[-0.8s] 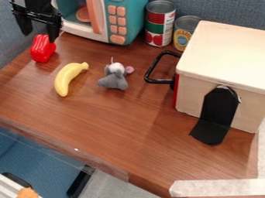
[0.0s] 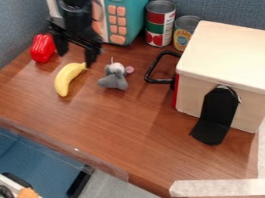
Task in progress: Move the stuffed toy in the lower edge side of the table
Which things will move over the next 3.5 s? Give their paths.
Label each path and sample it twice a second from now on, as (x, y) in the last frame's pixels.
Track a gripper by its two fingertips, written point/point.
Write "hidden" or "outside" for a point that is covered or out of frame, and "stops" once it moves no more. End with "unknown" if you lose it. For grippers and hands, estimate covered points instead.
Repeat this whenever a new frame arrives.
gray stuffed mouse: (115, 77) (116, 77) (119, 75) (121, 75) (112, 76) (114, 100) (123, 139) (123, 142)
black robot gripper: (61, 55)/(89, 67) (87, 64)/(112, 77) (98, 73)/(122, 83) (105, 78)/(125, 85) (100, 80)/(114, 86) (101, 103)/(114, 110) (108, 139)/(121, 150) (106, 140)/(123, 154)

